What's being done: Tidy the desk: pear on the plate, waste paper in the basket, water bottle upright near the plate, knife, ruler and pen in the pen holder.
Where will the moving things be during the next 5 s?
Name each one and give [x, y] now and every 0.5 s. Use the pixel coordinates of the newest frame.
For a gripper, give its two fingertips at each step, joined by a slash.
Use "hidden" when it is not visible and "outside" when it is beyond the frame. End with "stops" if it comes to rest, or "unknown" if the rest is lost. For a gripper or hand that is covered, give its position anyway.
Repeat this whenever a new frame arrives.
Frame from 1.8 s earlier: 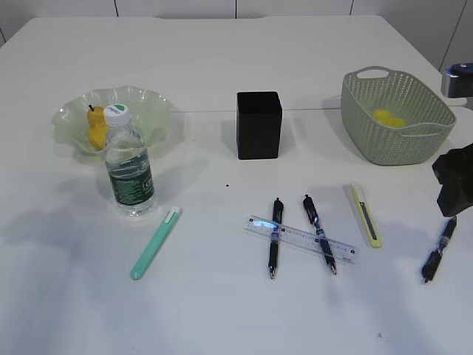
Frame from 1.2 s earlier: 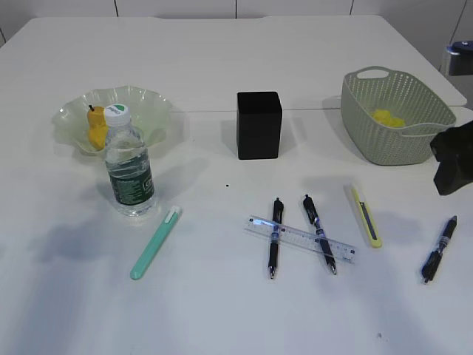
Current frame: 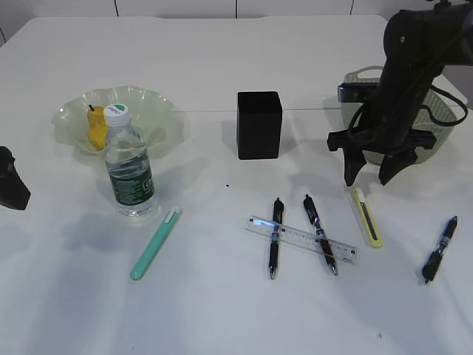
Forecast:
yellow utility knife: [367, 215] [367, 215] [367, 215] [367, 215] [367, 215] [367, 215] [375, 208] [383, 196] [369, 186] [344, 133] [322, 89]
robot's right gripper: [349, 183]/[379, 181] [342, 196]/[370, 195] [343, 198]/[371, 196] [344, 198]/[369, 197] [348, 200]/[363, 199] [352, 200]/[360, 199] [355, 180]/[364, 180] [371, 176]/[380, 175] [345, 156]/[354, 155] [332, 106]/[340, 105] [330, 56]/[338, 54]

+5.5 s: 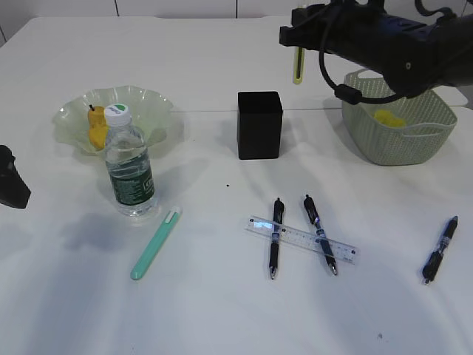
yellow utility knife: [299, 44] [274, 49] [264, 83] [258, 101] [251, 117] stops
robot's left gripper: outside/[24, 201] outside/[24, 201] outside/[24, 201] outside/[24, 201] outside/[24, 201] outside/[24, 201] outside/[24, 201] outside/[23, 203] outside/[26, 206] [51, 212]/[94, 223] [102, 215]/[142, 227]
robot's right gripper: [295, 19]/[303, 17] [268, 30]/[275, 28] [257, 63]/[264, 62] [252, 79]/[259, 76] [248, 80]/[262, 75] [262, 57]/[278, 53] [337, 61]/[357, 56] [357, 124]/[377, 118] [428, 192]/[451, 190] [435, 235]/[463, 233] [435, 235]/[463, 233]

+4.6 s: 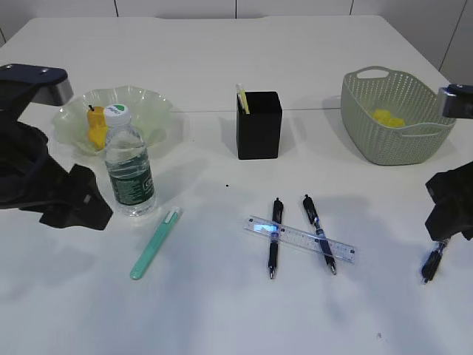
mint green utility knife: [156, 243] [156, 243] [156, 243] [156, 243] [156, 243] [156, 243] [157, 243] [158, 243] [158, 241] [158, 232] [168, 201]
robot's left gripper: [64, 209]/[107, 221] [107, 219]/[145, 230] [124, 239]/[159, 249] [125, 253]/[160, 264] [131, 260]/[166, 270] [134, 265]/[169, 274] [138, 268]/[164, 275] [143, 273]/[153, 276] [144, 272]/[151, 274] [144, 261]/[150, 263] [139, 239]/[145, 241]

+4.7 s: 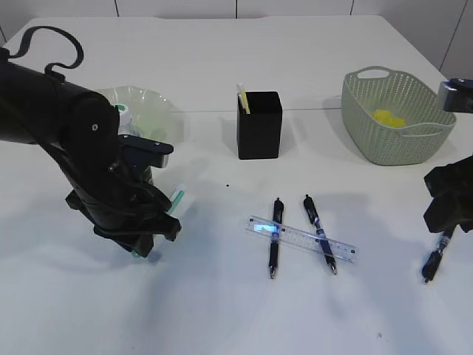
mint green utility knife: [159, 221] [172, 189] [186, 158] [212, 136] [214, 117] [217, 101] [219, 99] [221, 98] [221, 98] [222, 93] [222, 89]
robot's left gripper: [145, 250]/[151, 252] [131, 237]/[138, 239] [148, 197]/[155, 199] [209, 190]/[216, 193] [204, 170]/[211, 173] [207, 161]/[214, 163] [210, 160]/[217, 162] [210, 159]/[217, 161] [210, 159]/[217, 162] [210, 159]/[217, 162] [212, 150]/[219, 153]
robot's right gripper: [432, 227]/[460, 226] [432, 227]/[460, 225] [432, 227]/[460, 225] [432, 227]/[460, 225] [416, 218]/[443, 218] [332, 147]/[352, 154] [287, 71]/[309, 77] [275, 28]/[295, 44] [240, 25]/[262, 40] [205, 25]/[228, 41] [206, 34]/[230, 47]

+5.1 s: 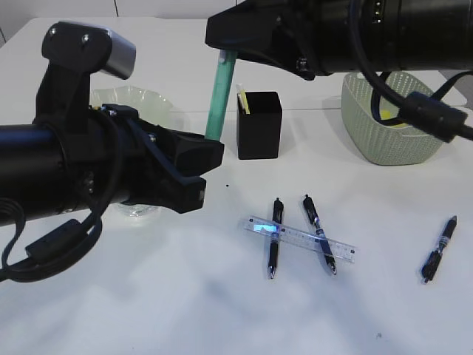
mint green utility knife: [222, 88] [222, 88] [225, 88] [220, 88] [220, 88] [227, 87] [250, 77] [273, 51] [281, 39] [273, 57] [276, 89]
robot's left gripper: [213, 149]/[220, 151] [213, 149]/[220, 151] [213, 149]/[220, 151] [206, 146]/[227, 154] [203, 145]/[230, 155] [198, 140]/[236, 154] [135, 103]/[174, 109] outside/[34, 91] outside/[15, 114] stops
robot's right gripper: [208, 36]/[229, 48] [210, 46]/[223, 53] [217, 49]/[225, 53] [215, 49]/[223, 52] [214, 48]/[222, 52] [221, 46]/[229, 50] [245, 40]/[253, 43] [272, 16]/[280, 18] [286, 1]/[294, 3] [253, 34]/[260, 34] [267, 64]/[273, 64]

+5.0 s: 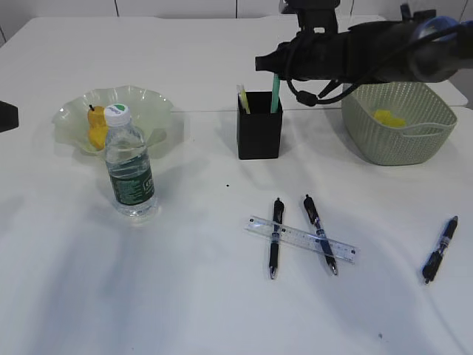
mint green utility knife: [276, 89] [270, 105] [269, 114] stops
robot's right gripper: [267, 64]/[273, 64] [259, 83]/[269, 82] [253, 71]/[275, 70] outside [257, 28]/[281, 31] [297, 139]/[320, 133] [341, 176]/[356, 157] [324, 200]/[323, 175] [300, 219]/[299, 194] [302, 229]/[305, 203] [295, 232]/[302, 205]

